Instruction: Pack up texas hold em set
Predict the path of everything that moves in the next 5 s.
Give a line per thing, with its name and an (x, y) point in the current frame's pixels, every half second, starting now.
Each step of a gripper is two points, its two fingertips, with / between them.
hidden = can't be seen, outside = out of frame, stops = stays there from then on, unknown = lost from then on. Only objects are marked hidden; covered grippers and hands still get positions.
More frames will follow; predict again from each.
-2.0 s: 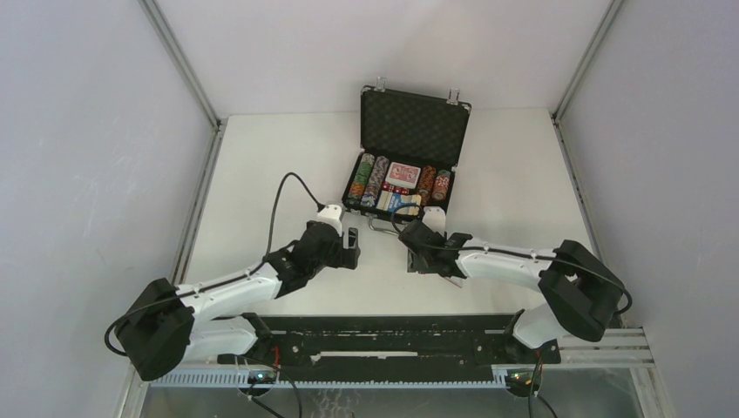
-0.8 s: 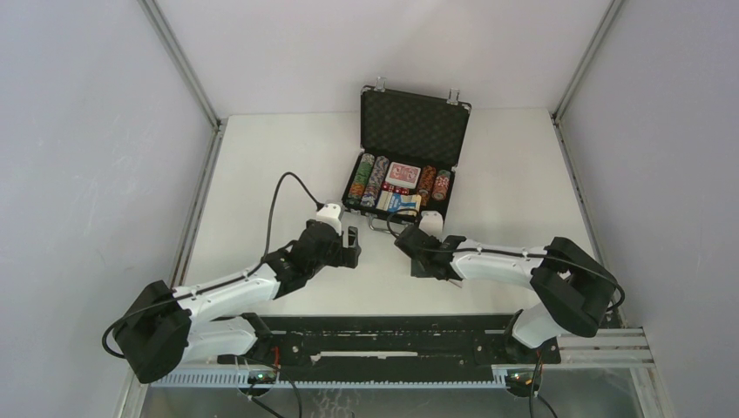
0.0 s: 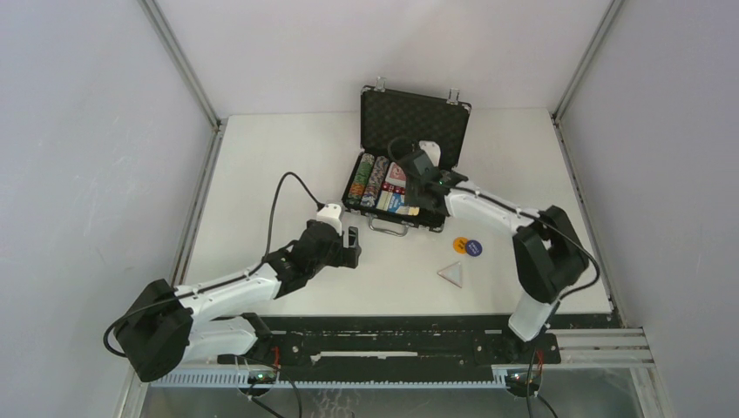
robot's right gripper: (411, 198)/(416, 198) (415, 181)/(420, 181) (408, 184)/(419, 184) (419, 187)/(436, 188) (444, 252)/(473, 255) (432, 269)/(461, 269) (434, 271)/(457, 270) (430, 274)/(457, 273) (433, 275)/(454, 274) (427, 257)/(448, 257) (401, 199)/(421, 197)

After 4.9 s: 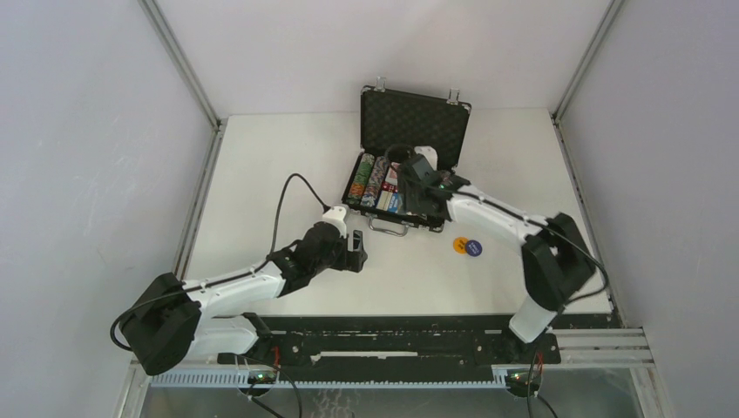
blue round button: (473, 248) (473, 248) (473, 248) (473, 248) (473, 248) (468, 248) (464, 249) (460, 249) (458, 249) (456, 247) hidden
robot's right gripper: (405, 205)/(426, 204) (390, 190)/(411, 187) (412, 200)/(439, 198) (453, 236)/(482, 240) (460, 240)/(485, 248) (459, 240)/(478, 245) (453, 239)/(477, 245) (450, 246)/(469, 250) stops

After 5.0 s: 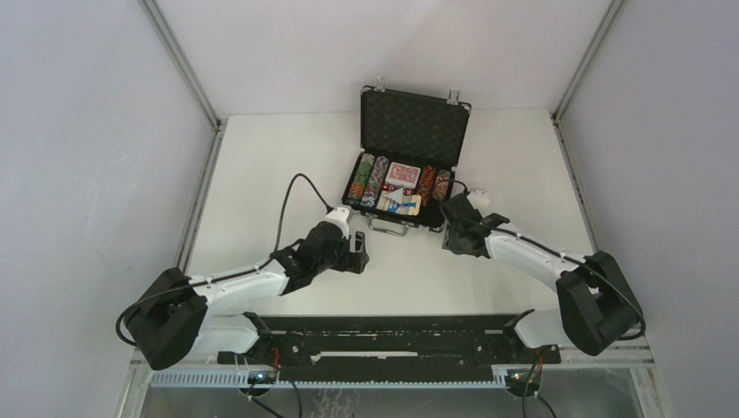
orange round button: hidden (458, 244) (458, 244) (458, 244) (458, 244) (458, 244) (458, 244) (458, 243) (457, 238) (454, 214) (454, 212)
robot's right gripper: (451, 244)/(467, 247) (429, 204)/(444, 206) (400, 172)/(415, 172) (388, 172)/(412, 172) (427, 188)/(453, 191) (455, 235)/(482, 240) (447, 241)/(473, 245) (448, 242)/(466, 244) (451, 241)/(464, 243) (453, 235)/(473, 239) (463, 196)/(463, 196)

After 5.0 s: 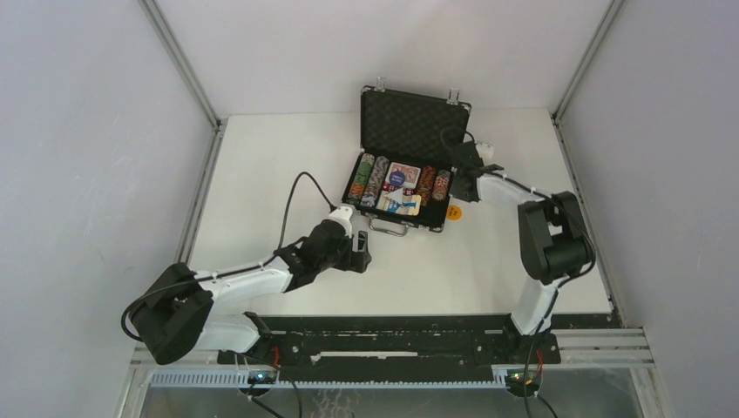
orange round button: (454, 212) (452, 222) (452, 243) (453, 249) hidden (449, 248) (448, 248) (447, 248) (450, 247) (425, 211) hidden
robot's right gripper: (462, 195)/(462, 195) (456, 208)/(456, 208) (445, 238)/(445, 238) (443, 235)/(468, 240) (439, 250)/(461, 253) (439, 247)/(460, 250) (440, 243)/(459, 246) (440, 244)/(455, 246) (444, 243)/(460, 245) (419, 204)/(435, 205) (392, 183)/(407, 183)

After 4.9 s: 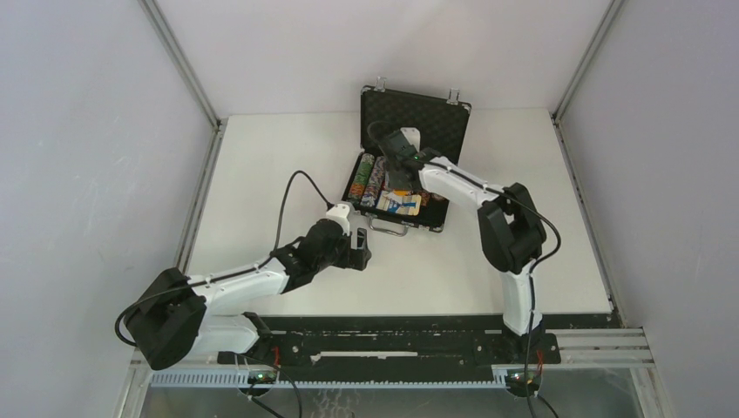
black poker case: (406, 161) (406, 161) (406, 161) (406, 161) (406, 160) (406, 159) (406, 159) (406, 160) (406, 162) (405, 166) (400, 184)
robot's right gripper: (394, 186)/(409, 186) (398, 167)/(415, 168) (402, 171)/(420, 173) (461, 128)/(469, 131) (465, 110)/(473, 112) (469, 109)/(476, 111) (471, 110)/(475, 111) (473, 110)/(473, 110) (473, 120)/(473, 120) (471, 129)/(471, 129) (423, 211)/(448, 212)

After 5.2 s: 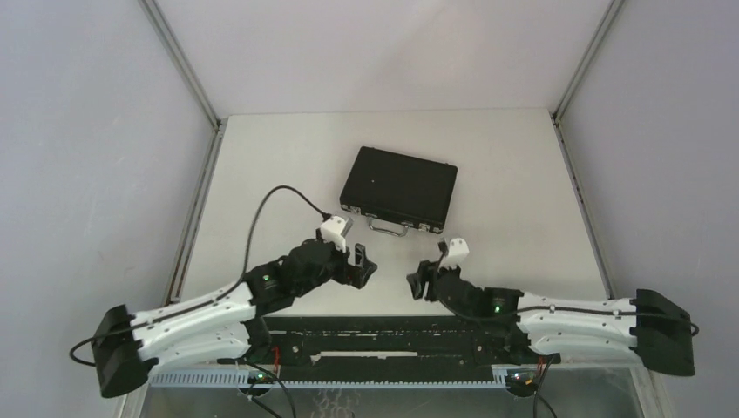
robot's left gripper: (350, 252)/(375, 263) (341, 237)/(353, 239) (327, 233)/(356, 237) (332, 234)/(360, 240) (333, 234)/(361, 240) (334, 235)/(362, 241) (335, 236)/(362, 242) (336, 237)/(360, 239) (345, 226)/(362, 221) (355, 184)/(355, 184) (354, 201)/(354, 201)
robot's right gripper: (409, 274)/(429, 270) (440, 223)/(440, 223) (424, 223)/(424, 223) (422, 224)/(422, 224) (416, 214)/(416, 214) (408, 219)/(408, 219) (405, 236)/(405, 236) (410, 215)/(410, 215) (407, 216)/(407, 216) stops

